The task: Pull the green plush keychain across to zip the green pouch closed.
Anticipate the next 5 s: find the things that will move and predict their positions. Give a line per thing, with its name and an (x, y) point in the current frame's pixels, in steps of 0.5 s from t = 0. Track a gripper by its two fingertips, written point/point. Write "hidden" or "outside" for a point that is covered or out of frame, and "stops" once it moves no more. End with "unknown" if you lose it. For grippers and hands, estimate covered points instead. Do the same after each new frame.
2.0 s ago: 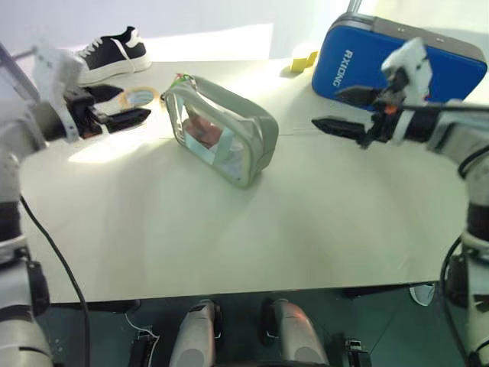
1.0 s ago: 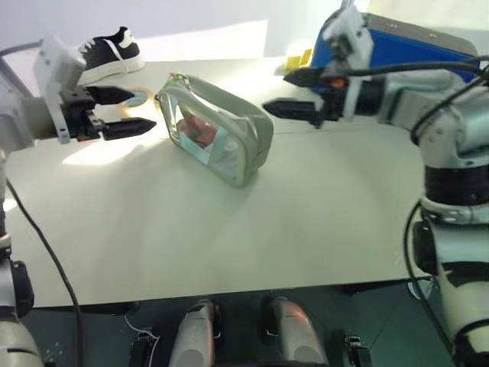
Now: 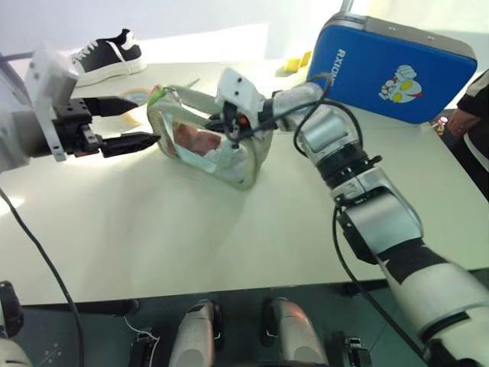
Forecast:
green pouch with clear window: (211, 136) (218, 143) (219, 143) (221, 142) (221, 142) (216, 144) stops
green plush keychain: (157, 96) (160, 114) (161, 112) (163, 111) (164, 112) (157, 118) (153, 122) (150, 121) (151, 119) (154, 110) (151, 108)
left gripper: (161, 137)/(140, 105) (154, 134)/(131, 104) (158, 132)/(135, 102) (158, 134)/(134, 103) (154, 135)/(131, 106) (158, 136)/(135, 106) (159, 135)/(135, 106) (146, 135)/(122, 107) (151, 128)/(128, 100) (152, 124)/(128, 101) (151, 127)/(128, 108)
right gripper: (204, 126)/(209, 119) (217, 139)/(217, 126) (209, 143)/(204, 114) (201, 130)/(203, 125) (199, 130)/(201, 105) (200, 135)/(203, 125) (202, 144)/(202, 123) (274, 138)/(277, 117) (269, 138)/(273, 132) stops

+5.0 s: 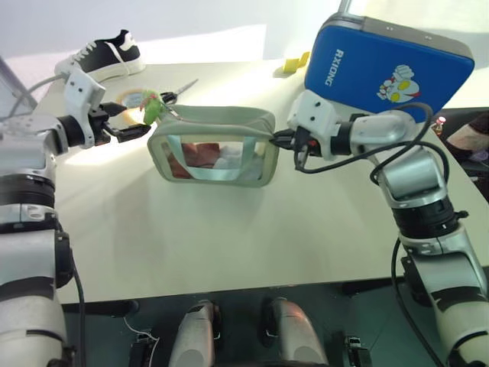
green plush keychain: (151, 108) (152, 108) (166, 79) (198, 112) (197, 111) (198, 112) (196, 109) (201, 109) (204, 107) hidden hidden
left gripper: (151, 127)/(128, 108) (159, 124)/(143, 109) (164, 88)/(160, 82) (186, 126)/(183, 122) (164, 161)/(153, 125) (167, 144)/(164, 141) (167, 142)/(164, 139) (170, 142)/(168, 139) (174, 141)/(172, 138) stops
right gripper: (269, 141)/(273, 135) (268, 141)/(272, 135) (270, 141)/(273, 135) (267, 141)/(271, 135) (267, 140)/(271, 134) (267, 141)/(270, 135) (272, 86)/(291, 57) (202, 108)/(222, 91) (209, 100)/(213, 96) (238, 124)/(242, 120) (269, 162)/(271, 158)

